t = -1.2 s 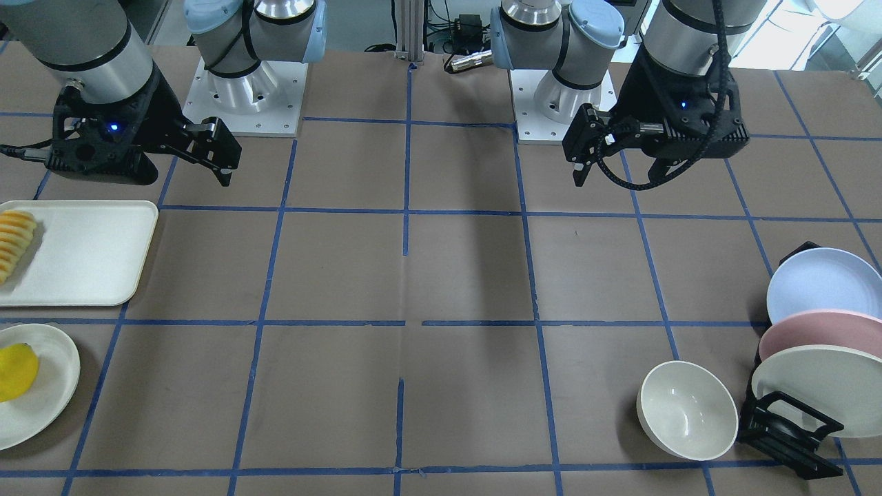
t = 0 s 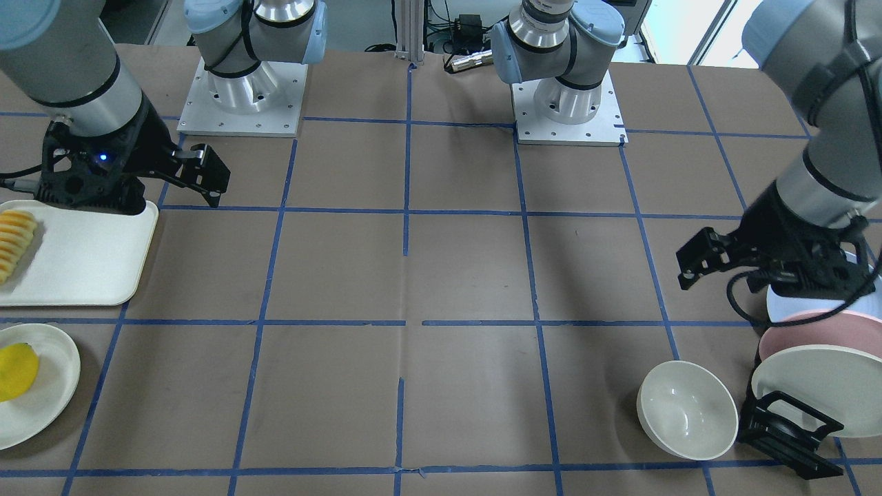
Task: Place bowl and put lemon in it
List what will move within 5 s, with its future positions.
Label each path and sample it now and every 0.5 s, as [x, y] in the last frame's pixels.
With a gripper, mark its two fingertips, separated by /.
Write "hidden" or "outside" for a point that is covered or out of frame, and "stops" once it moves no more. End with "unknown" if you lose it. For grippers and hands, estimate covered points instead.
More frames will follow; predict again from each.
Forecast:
white bowl: [688, 411] [688, 411] [688, 411] [688, 411] [681, 408] [674, 405] [648, 397] [559, 374] [471, 352] [400, 333] [400, 333]
yellow lemon: [14, 372] [14, 372] [14, 372] [14, 372] [14, 372] [14, 372] [14, 370] [13, 363] [13, 355] [34, 344] [141, 325]
robot's left gripper: [743, 282]/[680, 280] [770, 370]/[712, 366] [754, 400]/[700, 394] [737, 403]/[691, 397] [718, 403]/[703, 402] [720, 406]/[720, 406] [687, 401]/[687, 401] [543, 374]/[543, 374] [452, 354]/[452, 354] [439, 336]/[439, 336] [452, 329]/[434, 329]
robot's right gripper: [213, 201]/[144, 195] [125, 279]/[59, 267] [48, 333]/outside [22, 364]/outside [26, 369]/outside [36, 374]/outside [40, 376]/outside [19, 373]/outside outside [65, 347]/[22, 340] [167, 328]/[124, 320]

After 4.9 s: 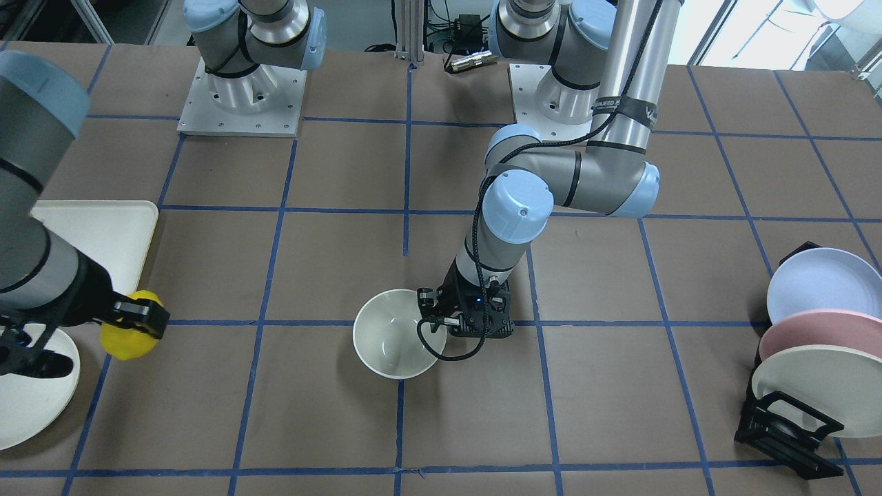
yellow lemon: [132, 325] [216, 322] [299, 319] [362, 333] [383, 339] [397, 343] stops
robot's left gripper: [448, 330]/[436, 330] [503, 313]/[449, 311] [617, 259]/[554, 257] [637, 214]/[571, 212] [637, 200]/[570, 198] [641, 198]/[574, 197] [645, 197]/[577, 197] stops
robot's right gripper: [157, 330]/[113, 321] [253, 313]/[211, 305] [324, 306]/[283, 300] [386, 325]/[346, 320] [410, 333]/[373, 330] [417, 336]/[381, 333] [421, 338]/[385, 336] [418, 338]/[383, 336] [423, 338]/[375, 334] [402, 324]/[345, 318] [292, 279]/[229, 268]

